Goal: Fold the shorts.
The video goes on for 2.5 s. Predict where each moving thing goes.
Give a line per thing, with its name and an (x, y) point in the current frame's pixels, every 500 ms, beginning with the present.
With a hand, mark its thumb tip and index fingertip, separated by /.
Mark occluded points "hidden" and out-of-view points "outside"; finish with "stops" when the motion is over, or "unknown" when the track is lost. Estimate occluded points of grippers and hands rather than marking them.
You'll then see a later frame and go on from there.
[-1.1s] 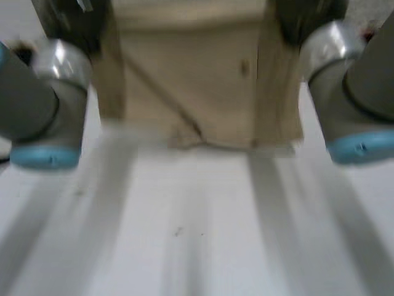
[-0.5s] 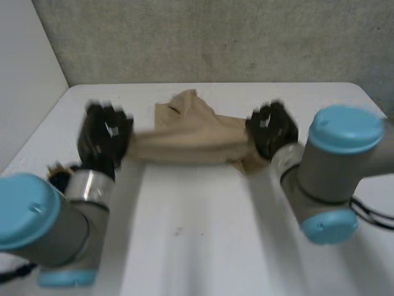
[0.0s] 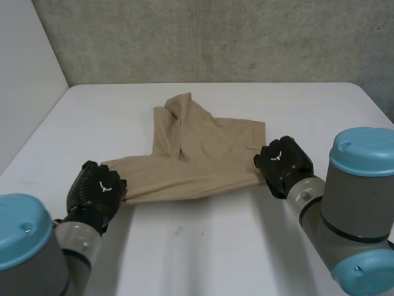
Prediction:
tan shorts: (198, 158) (197, 174) (197, 191) (197, 197) stops
left robot hand: (121, 200)/(124, 186) (130, 175)/(142, 151) (140, 149)/(159, 116) (144, 143)/(165, 109) (145, 150)/(165, 121) (145, 155)/(164, 130)
right robot hand: (266, 176)/(257, 162) (266, 205)/(257, 192) (266, 234)/(256, 221) (265, 244)/(256, 231) (265, 241)/(255, 228) (264, 239)/(255, 226)

